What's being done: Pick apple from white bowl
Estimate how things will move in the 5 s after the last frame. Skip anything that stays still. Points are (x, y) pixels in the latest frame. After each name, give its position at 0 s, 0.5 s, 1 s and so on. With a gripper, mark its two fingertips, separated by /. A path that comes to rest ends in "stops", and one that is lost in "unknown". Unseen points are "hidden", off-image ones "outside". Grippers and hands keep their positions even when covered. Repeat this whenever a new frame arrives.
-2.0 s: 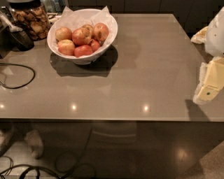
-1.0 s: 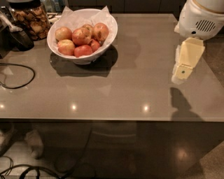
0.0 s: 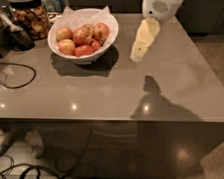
white gripper with yellow fingers: (135, 59)/(146, 15) (126, 53)/(138, 10) (116, 48)/(128, 7) (105, 44)/(117, 4) (94, 39)/(106, 1) (87, 34)/(98, 1) (82, 26)/(93, 0) (81, 22)/(91, 0) (81, 20)/(90, 0) (77, 24)/(87, 3) (77, 28)/(85, 6)

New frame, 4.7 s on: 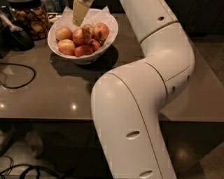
red and yellow apple: (82, 36) (82, 36) (82, 36) (82, 36) (82, 36) (82, 36) (82, 36) (82, 36) (82, 36) (79, 30) (77, 24)
white gripper with yellow fingers: (76, 26)/(85, 3) (77, 30)/(86, 8) (77, 34)/(86, 12) (78, 38)/(87, 16) (79, 41)/(88, 19) (79, 43)/(87, 21) (78, 45)/(85, 24) (79, 44)/(83, 30) (79, 44)/(83, 30) (76, 38)/(81, 24) (75, 33)/(80, 18)

